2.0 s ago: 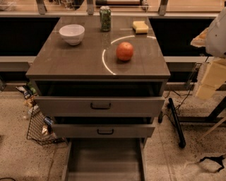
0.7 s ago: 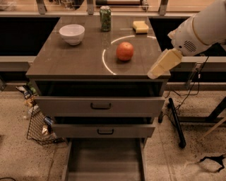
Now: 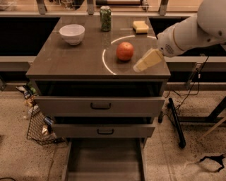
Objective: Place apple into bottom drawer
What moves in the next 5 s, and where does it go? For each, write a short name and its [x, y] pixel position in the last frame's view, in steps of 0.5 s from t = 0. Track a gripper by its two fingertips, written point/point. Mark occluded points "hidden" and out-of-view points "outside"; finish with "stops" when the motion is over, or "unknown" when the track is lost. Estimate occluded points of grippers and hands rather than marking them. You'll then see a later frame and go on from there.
red apple: [125, 51] [125, 51] [125, 51] [125, 51] [126, 50] [127, 47] [133, 40] [139, 50] [144, 61] [141, 82] [138, 85]
robot gripper: [135, 69]/[157, 36] [128, 65]/[149, 37] [122, 61]/[142, 37] [117, 60]/[137, 37] [117, 56]/[133, 37] [119, 52]/[129, 37] [124, 44]/[133, 29] [131, 58]/[137, 38] [138, 72]/[140, 47] [134, 95]/[135, 68] [131, 97]/[132, 70]

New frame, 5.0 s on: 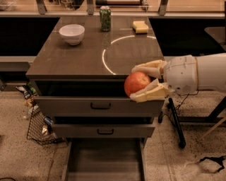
red apple: [138, 85] [117, 106] [93, 130] [88, 140] [88, 139] [94, 145] [101, 151] [101, 155] [100, 158] [99, 162] [98, 164]
robot gripper: [131, 97]/[132, 70] [110, 118]/[113, 92] [85, 142]/[90, 117] [80, 152]/[85, 128] [81, 150]/[85, 126] [87, 155]/[92, 133] [94, 161]/[98, 141] [95, 164]/[99, 145] [95, 167]/[98, 148] [94, 171]/[97, 153] [93, 173]/[96, 156]

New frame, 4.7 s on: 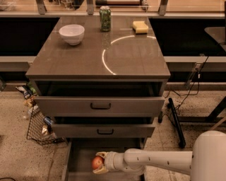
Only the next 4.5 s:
red apple: [98, 163] [97, 165] [97, 165] [96, 165] [96, 166] [96, 166] [97, 165] [89, 162] [81, 164] [77, 167]
robot gripper: [93, 172]/[96, 154] [93, 173]/[96, 157] [92, 173]/[95, 157] [91, 172]/[95, 157] [91, 173]/[95, 158] [91, 173]/[95, 158] [92, 172]/[97, 156] [93, 177]/[100, 154] [97, 170]/[101, 158] [101, 166]/[102, 160]

